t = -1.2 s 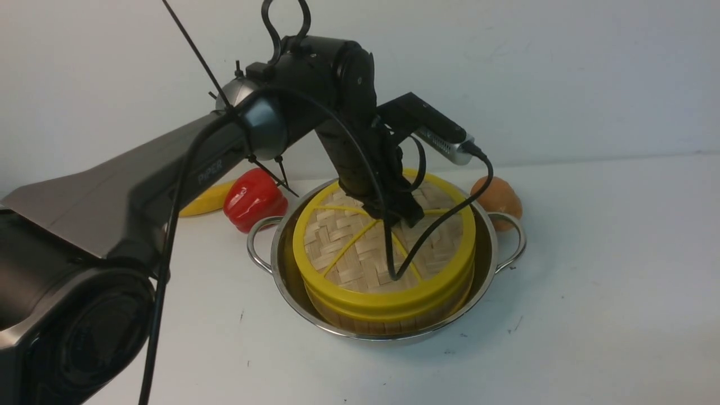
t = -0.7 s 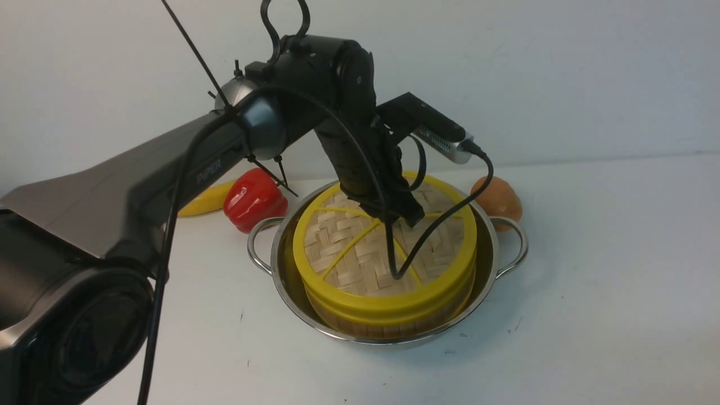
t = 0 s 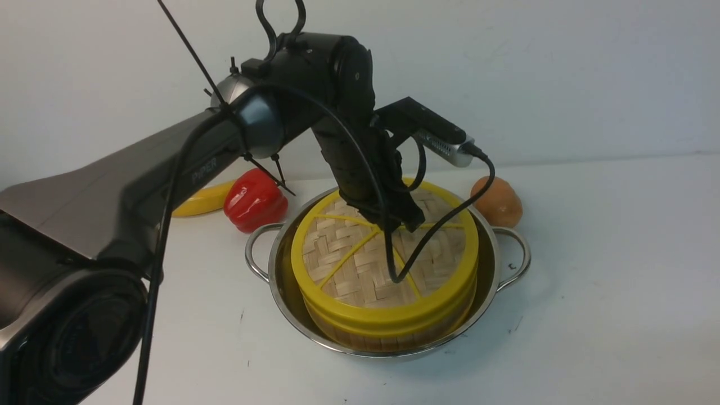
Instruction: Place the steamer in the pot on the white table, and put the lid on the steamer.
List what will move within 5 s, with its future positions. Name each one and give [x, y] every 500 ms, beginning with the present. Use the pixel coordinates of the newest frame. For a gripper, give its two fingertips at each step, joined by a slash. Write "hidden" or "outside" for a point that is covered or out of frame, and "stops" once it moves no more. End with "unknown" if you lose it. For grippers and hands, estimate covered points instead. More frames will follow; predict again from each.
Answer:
robot's left gripper: [403, 213]/[410, 218] [404, 214]/[415, 221] [400, 182]/[434, 204] [430, 90]/[474, 105] [477, 3]/outside outside outside/[49, 262] [10, 396]/[81, 402] outside outside outside

